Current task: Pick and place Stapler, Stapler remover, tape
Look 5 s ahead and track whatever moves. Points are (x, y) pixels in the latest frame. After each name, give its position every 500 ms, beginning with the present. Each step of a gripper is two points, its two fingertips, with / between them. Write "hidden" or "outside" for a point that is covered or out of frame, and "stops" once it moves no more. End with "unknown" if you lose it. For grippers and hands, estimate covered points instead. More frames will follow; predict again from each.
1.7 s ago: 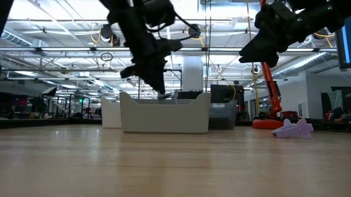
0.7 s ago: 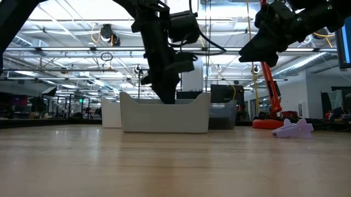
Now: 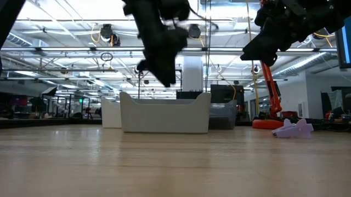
robot's left gripper: (170, 90)/(174, 87) (137, 37)/(140, 32) (118, 45)/(121, 39) (94, 50)/(94, 42) (78, 46)/(77, 39) (74, 52)/(73, 45) (76, 64)/(75, 57) (76, 74)/(75, 66) stops
robot's right gripper: (242, 51)/(240, 58) (254, 42)/(247, 50) (270, 42)/(260, 49) (284, 80)/(273, 84) (284, 103)/(275, 106) (287, 116)/(277, 118) (287, 117)/(281, 119) (289, 117)/(281, 119) (294, 135)/(287, 136) (287, 127)/(283, 128) (292, 129)/(290, 129)

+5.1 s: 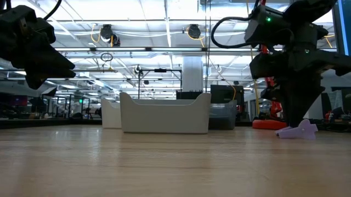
small purple stapler: (297, 130) (290, 130) (244, 78) (178, 62) (161, 97) (151, 102) hidden hidden hidden hidden hidden
robot's left gripper: (75, 74)/(74, 66) (75, 74)/(74, 67) (74, 75)/(73, 68) (72, 76)/(69, 68) (71, 77)/(69, 69) (71, 77)/(69, 69) (72, 76)/(70, 69) (72, 76)/(69, 69) (78, 66)/(75, 58) (89, 55)/(85, 47) (80, 44)/(77, 37)
robot's right gripper: (291, 129)/(290, 129) (287, 129)/(287, 129) (252, 87)/(252, 87) (178, 51)/(178, 51) (164, 90)/(164, 90) (157, 97)/(157, 97) (154, 103)/(154, 103) (155, 106)/(155, 106) (153, 69)/(154, 70) (186, 34)/(186, 36) (214, 54)/(214, 57)

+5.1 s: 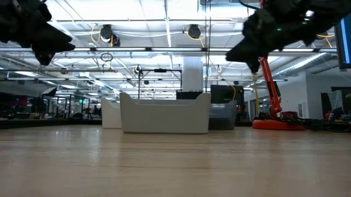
robot's left gripper: (76, 47)/(73, 40) (75, 35)/(71, 27) (83, 39)/(80, 32) (73, 37)/(69, 30) (72, 39)/(67, 32) (79, 43)/(75, 36) (77, 47)/(72, 41) (78, 54)/(74, 49) stops
robot's right gripper: (223, 55)/(223, 58) (251, 44)/(251, 47) (260, 70)/(260, 73) (265, 60)/(265, 64) (269, 64)/(268, 67) (269, 63)/(269, 67) (268, 67)/(267, 69) (266, 75)/(267, 77) (266, 77)/(266, 78) (264, 72)/(265, 74) (264, 68)/(264, 70)

